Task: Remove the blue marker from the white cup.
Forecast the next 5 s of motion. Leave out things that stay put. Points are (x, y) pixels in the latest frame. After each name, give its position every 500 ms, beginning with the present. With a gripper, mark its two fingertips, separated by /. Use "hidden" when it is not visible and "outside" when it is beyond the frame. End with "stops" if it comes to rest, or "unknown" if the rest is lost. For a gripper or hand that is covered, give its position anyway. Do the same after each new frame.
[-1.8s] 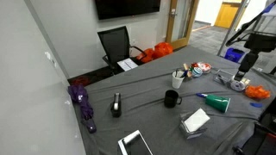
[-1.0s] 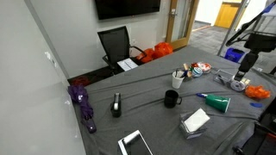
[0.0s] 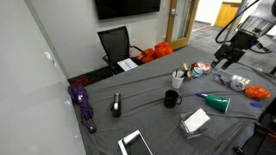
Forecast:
gripper: (223, 68)/(213, 66) (211, 64)/(200, 58) (209, 63)/(197, 57) (207, 63)/(196, 56) (198, 65)/(187, 58) (194, 69)/(183, 63) (194, 71)/(183, 66) (194, 71)/(183, 67) (195, 71)/(184, 67) (194, 73)/(183, 69) (191, 77)/(183, 74)

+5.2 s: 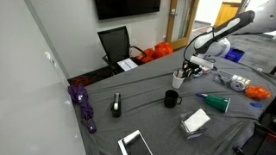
blue marker: (181, 78) (182, 78) (181, 75) (181, 75) (182, 73) (183, 69) (186, 60) (192, 58) (198, 70) (204, 77) (207, 79)
gripper: (189, 77)/(183, 75) (187, 75)/(184, 75) (186, 73)/(184, 73) (187, 73)/(184, 72) (187, 73)/(185, 72) (187, 67)/(185, 66) (190, 56)/(188, 55) (195, 56)/(193, 55) (201, 66)/(198, 66) (206, 74)/(204, 74) (208, 74)/(205, 75)

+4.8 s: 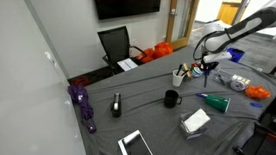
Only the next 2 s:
blue marker: (206, 79) (207, 79) (203, 85) (200, 89) (200, 89)
gripper: (208, 74)/(205, 75) (208, 76)/(206, 76) (211, 77)/(204, 80) (212, 77)/(201, 81) (206, 78)/(194, 79)

